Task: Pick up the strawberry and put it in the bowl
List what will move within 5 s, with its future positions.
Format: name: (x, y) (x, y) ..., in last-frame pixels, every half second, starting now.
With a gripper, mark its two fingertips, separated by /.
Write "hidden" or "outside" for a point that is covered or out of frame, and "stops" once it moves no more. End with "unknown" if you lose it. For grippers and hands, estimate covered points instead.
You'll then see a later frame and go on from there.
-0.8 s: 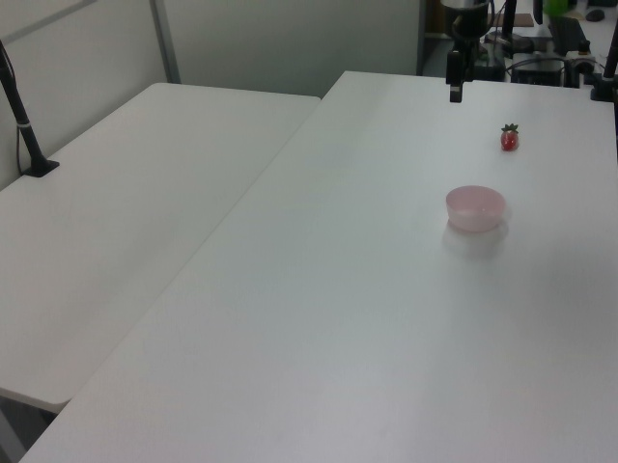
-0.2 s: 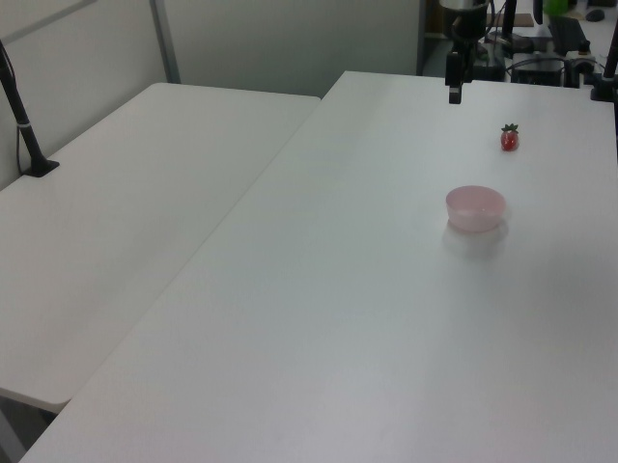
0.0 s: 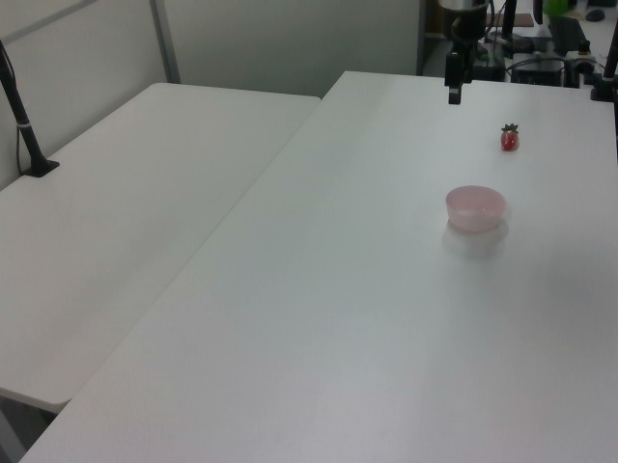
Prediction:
red strawberry: (510, 138) (510, 138) (510, 138) (510, 138) (510, 138) (510, 138) (511, 129) (498, 105) (477, 135) (471, 208) (471, 207)
gripper: (465, 84)/(454, 104) (474, 81)/(451, 99) (500, 79)/(468, 92) (517, 97)/(482, 103) (527, 127)/(494, 133) (521, 140)/(499, 145) (516, 141)/(501, 144) (504, 102)/(490, 103) (463, 122)/(461, 123) (458, 160)/(456, 161) (460, 163)/(458, 165)

